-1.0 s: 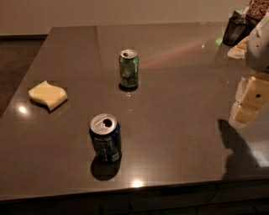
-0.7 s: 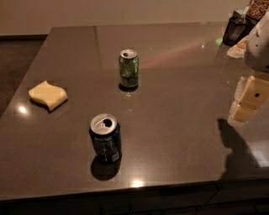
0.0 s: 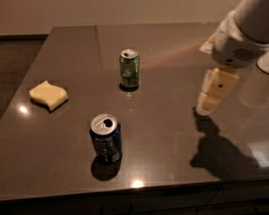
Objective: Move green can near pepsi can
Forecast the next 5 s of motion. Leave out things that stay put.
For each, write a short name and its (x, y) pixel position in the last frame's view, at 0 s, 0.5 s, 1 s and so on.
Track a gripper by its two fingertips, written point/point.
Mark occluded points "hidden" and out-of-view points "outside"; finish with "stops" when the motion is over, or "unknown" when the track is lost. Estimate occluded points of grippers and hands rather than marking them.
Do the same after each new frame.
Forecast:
green can: (129, 69) (129, 69) (129, 69) (129, 69) (129, 69) (129, 69) (128, 69) (129, 70) (134, 71) (142, 86) (144, 101)
robot gripper: (202, 112)/(202, 49) (171, 106)/(174, 51) (149, 98)/(156, 50) (133, 91)/(145, 47) (122, 86)/(137, 46) (121, 84)/(134, 45) (122, 78)/(131, 51) (126, 73)/(131, 57) (132, 74)/(136, 57) (142, 89)/(141, 68) (148, 106)/(139, 81)

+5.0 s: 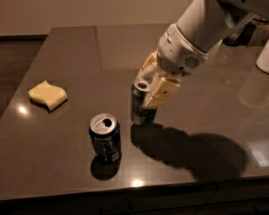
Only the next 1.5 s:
green can: (144, 101) (140, 109) (137, 117) (135, 122)
robot gripper: (148, 106)/(139, 81) (145, 115)/(135, 89) (142, 123)/(131, 96) (140, 129)/(128, 101)

